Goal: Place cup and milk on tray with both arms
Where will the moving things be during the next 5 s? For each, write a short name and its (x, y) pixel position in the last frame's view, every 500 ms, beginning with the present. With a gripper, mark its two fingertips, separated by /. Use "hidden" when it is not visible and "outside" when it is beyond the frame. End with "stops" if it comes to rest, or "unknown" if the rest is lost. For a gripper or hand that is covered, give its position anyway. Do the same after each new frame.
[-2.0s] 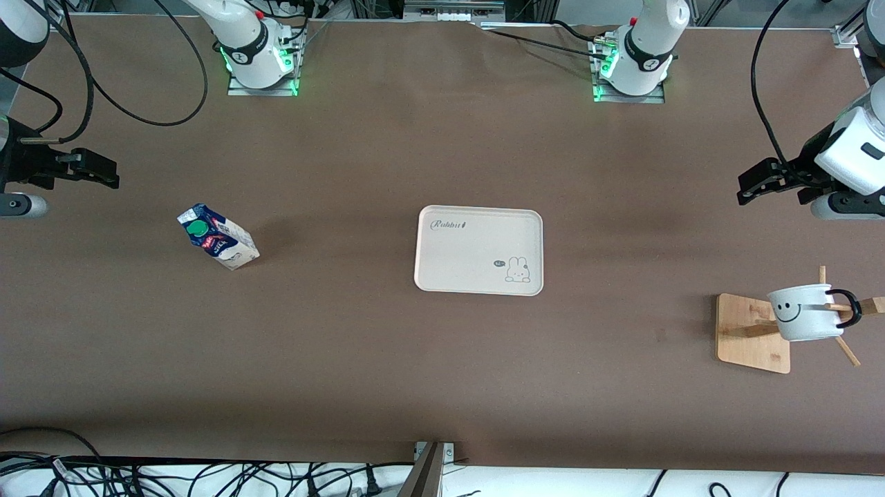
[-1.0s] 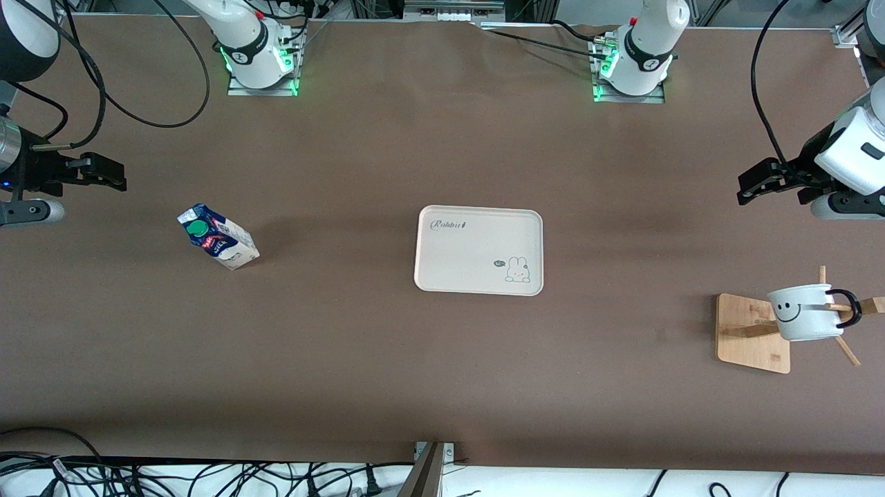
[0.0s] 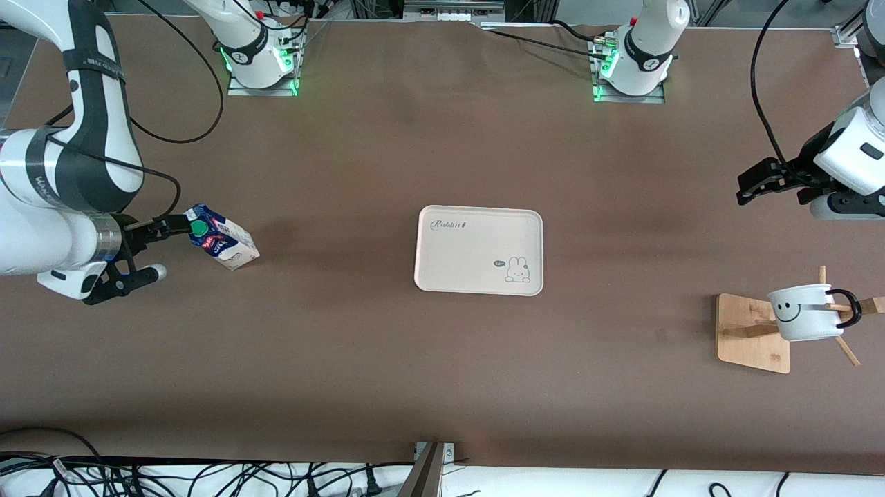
robot's left gripper: (741, 200)/(796, 200) (740, 200)/(796, 200) (731, 199)/(787, 200) (732, 199)/(788, 200) (734, 200)/(790, 200) (716, 216)/(770, 218) (735, 227)/(789, 226) (736, 252)/(786, 250) (727, 250)/(774, 248) (722, 249)/(769, 248) (727, 243)/(774, 241)
robot's right gripper: (145, 244)/(186, 228) (137, 250)/(174, 229) (154, 248)/(191, 229) (166, 246)/(203, 227) (175, 246)/(210, 227) (181, 244)/(216, 225) (179, 233)/(214, 214) (183, 232)/(218, 213) stops

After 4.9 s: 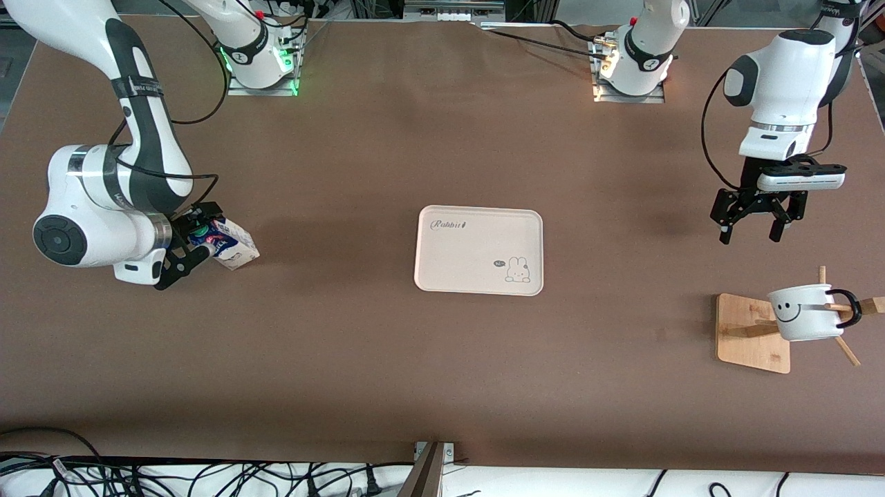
blue and white milk carton: (220, 237) (220, 239) (220, 240) (219, 240) (214, 240) (227, 238) (280, 229) (346, 219) (382, 219) (404, 224) (427, 229)
white smiley mug: (810, 312) (810, 312) (810, 312) (810, 312) (810, 312) (810, 312) (810, 312) (811, 313) (806, 316) (788, 321) (771, 325)
robot's left gripper: (726, 244)/(772, 242) (736, 244)/(783, 242) (739, 258)/(786, 256) (749, 275)/(796, 272) (748, 285)/(795, 283) (743, 295)/(791, 294) (744, 303)/(791, 301) (754, 309)/(795, 307) (771, 313)/(783, 312) (777, 313)/(781, 312) (760, 315)/(764, 315)
robot's right gripper: (186, 239)/(217, 216) (181, 238)/(212, 215) (197, 231)/(210, 221) (199, 230)/(209, 223) (197, 229)/(207, 222) (197, 220)/(208, 215) (269, 210)/(282, 210) (352, 190)/(366, 191) (373, 187)/(387, 183) (392, 188)/(405, 184) (396, 202)/(408, 199)

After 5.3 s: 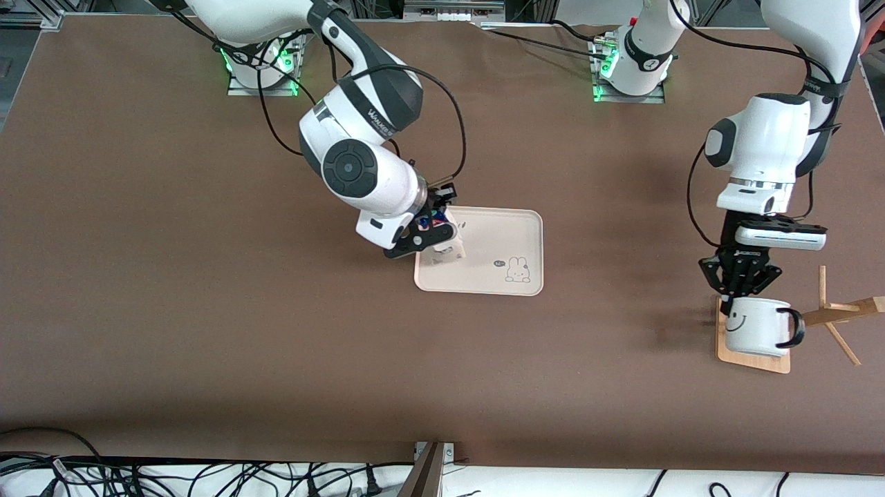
white smiley mug: (761, 327) (697, 318) (672, 298) (651, 266) (633, 257) (627, 252) (617, 254) (576, 251) (535, 249) (526, 245) (522, 241)
robot's left gripper: (726, 315)/(730, 315) (665, 305)/(669, 306) (645, 276)/(648, 277) (626, 236)/(630, 237) (612, 230)/(616, 231) (612, 229)/(616, 230) (611, 231)/(615, 231) (574, 230)/(577, 231) (517, 235)/(521, 235) (506, 238)/(509, 238) (499, 232)/(502, 232)
robot's right gripper: (429, 212)/(440, 208) (423, 223)/(435, 220) (441, 214)/(452, 212) (442, 223)/(453, 221) (439, 225)/(453, 223) (431, 227)/(459, 224) (427, 227)/(466, 221) (363, 216)/(409, 217) (250, 232)/(299, 241) (191, 252)/(237, 267) (147, 253)/(192, 268)

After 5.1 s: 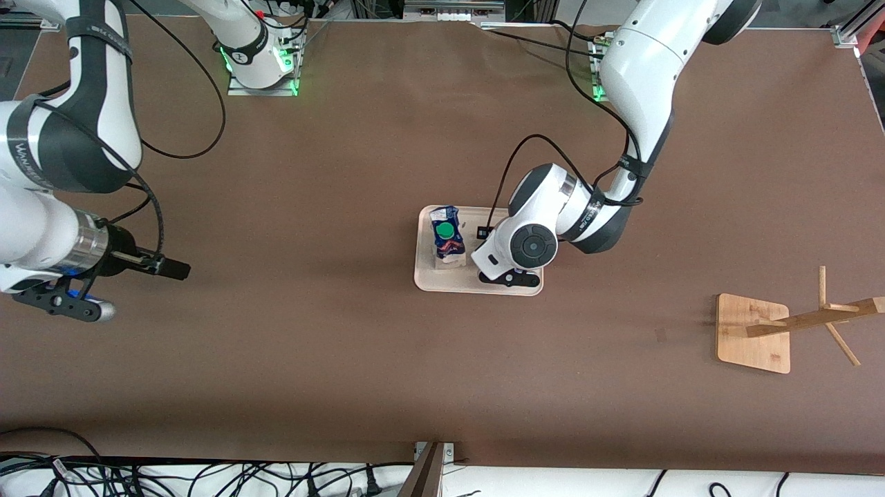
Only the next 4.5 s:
robot's left gripper: (499, 231)/(502, 232) (498, 231)/(504, 232) (493, 230)/(517, 232) (514, 240)/(555, 240) (607, 250)/(653, 245) (718, 202)/(772, 196) (737, 186)/(791, 179) (741, 191)/(795, 184) (739, 196)/(793, 189) (733, 198)/(787, 192)
robot's right gripper: (139, 257)/(184, 272) (121, 275)/(171, 287) (99, 272)/(145, 285) (83, 254)/(131, 269) (74, 225)/(122, 239) (59, 190)/(111, 206) (66, 195)/(119, 207) stops

